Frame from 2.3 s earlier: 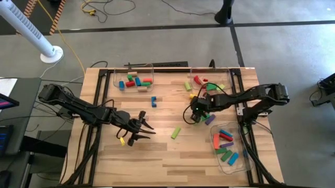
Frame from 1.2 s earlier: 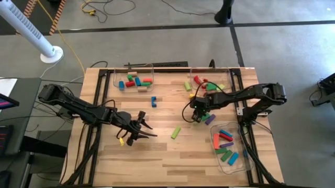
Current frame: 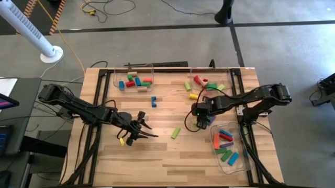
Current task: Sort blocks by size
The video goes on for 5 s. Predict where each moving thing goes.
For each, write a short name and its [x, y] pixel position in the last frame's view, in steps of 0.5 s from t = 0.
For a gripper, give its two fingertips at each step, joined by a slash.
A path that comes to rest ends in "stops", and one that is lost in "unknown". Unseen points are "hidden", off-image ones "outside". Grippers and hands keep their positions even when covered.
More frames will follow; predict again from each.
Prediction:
robot's left gripper: [151, 130]/[148, 137] [152, 130]/[148, 137] [152, 121]/[151, 129] stops
robot's right gripper: [197, 119]/[199, 111] [190, 126]/[190, 118] [190, 120]/[191, 112] [194, 107]/[197, 100] [193, 103]/[197, 97] [192, 104]/[196, 98] [186, 111]/[189, 105] [182, 112]/[184, 105] [183, 109]/[184, 103] [186, 111]/[187, 105] [186, 112]/[187, 107]

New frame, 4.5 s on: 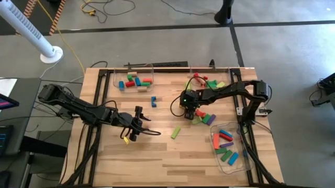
yellow cylinder block: hidden hidden [180, 116] [174, 128] [165, 138] [157, 139] [153, 138] [153, 139] [153, 139] [149, 131] [143, 110]
robot's left gripper: [151, 121]/[149, 129] [151, 121]/[149, 129] [153, 121]/[151, 129] [155, 130]/[152, 137] [155, 134]/[150, 141] [153, 138]/[148, 145] [155, 139]/[150, 146] [157, 141]/[153, 146] [156, 142]/[153, 145] [154, 141]/[151, 144] [145, 109]/[145, 113]
robot's right gripper: [186, 111]/[187, 105] [186, 112]/[186, 107] [181, 120]/[182, 115] [173, 140]/[173, 134] [168, 142]/[167, 136] [159, 144]/[158, 138] [153, 143]/[152, 137] [155, 144]/[153, 138] [155, 144]/[154, 138] [156, 145]/[154, 138] [164, 143]/[163, 135]

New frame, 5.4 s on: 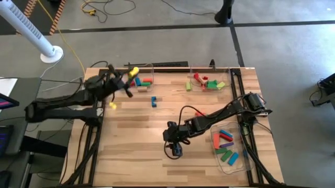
yellow cylinder block: [133, 73] [135, 68] [138, 74] [143, 75] stops
robot's left gripper: [135, 70]/[138, 74] [138, 64]/[140, 67] [137, 69]/[140, 72] [137, 66]/[142, 72] [147, 81]/[148, 90] [151, 103]/[148, 112] [152, 108]/[149, 117] [156, 104]/[154, 112] [158, 104]/[156, 111] [155, 103]/[154, 107] [154, 105]/[154, 106]
robot's right gripper: [166, 148]/[165, 140] [166, 148]/[165, 141] [165, 148]/[164, 141] [165, 148]/[164, 141] [165, 147]/[164, 140] [168, 136]/[168, 129] [177, 130]/[178, 123] [180, 132]/[181, 125] stops

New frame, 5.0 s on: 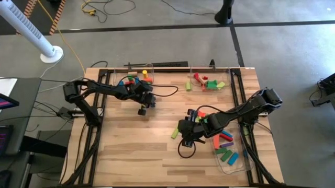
blue arch block: [153, 102] [153, 104] [154, 115] [144, 134] [144, 136] [143, 139] [143, 144] [146, 145] [147, 146] [147, 147] [151, 141]
robot's left gripper: [154, 105]/[154, 106] [155, 109]/[155, 110] [153, 119]/[152, 120] [139, 138]/[139, 138] [140, 140]/[139, 140] [137, 143]/[136, 144] [136, 146]/[135, 147] [141, 149]/[140, 149] [141, 149]/[140, 149] [141, 149]/[140, 149] [144, 147]/[142, 148]
robot's right gripper: [179, 132]/[180, 124] [179, 132]/[180, 124] [181, 125]/[183, 117] [171, 128]/[172, 121] [157, 135]/[157, 127] [153, 141]/[151, 130] [151, 147]/[149, 136] [152, 151]/[149, 139] [150, 151]/[147, 140] [149, 150]/[147, 143] [150, 146]/[149, 140]

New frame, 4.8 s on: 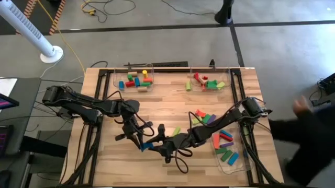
blue arch block: [147, 147] [158, 133] [182, 102] hidden hidden hidden hidden hidden hidden hidden hidden
robot's left gripper: [141, 149]/[140, 149] [149, 137]/[143, 143] [145, 128]/[140, 136] [145, 134]/[140, 141] [144, 140]/[138, 147] [144, 139]/[138, 147] stops
robot's right gripper: [149, 148]/[147, 142] [159, 136]/[158, 129] [187, 99]/[190, 94] [207, 80]/[211, 76] [210, 78]/[215, 74] [210, 81]/[215, 78] [210, 82]/[215, 78] [209, 82]/[215, 78] [208, 81]/[214, 77] [194, 105]/[198, 98] [186, 133]/[187, 125]

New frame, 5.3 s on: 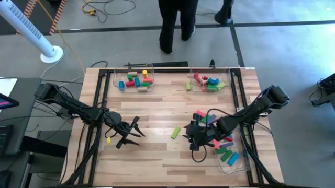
light green rectangular block: [176, 133] [176, 133] [176, 133] [176, 133] [175, 134] [175, 135] [176, 136] [174, 137] [172, 139] stops
robot's right gripper: [183, 136]/[184, 127] [181, 137]/[182, 129] [175, 135]/[174, 127] [176, 134]/[174, 128] [178, 136]/[176, 130] [179, 138]/[177, 132] [179, 139]/[178, 134] [177, 138]/[176, 134] [176, 140]/[175, 136] [176, 145]/[175, 136] [176, 143]/[176, 139]

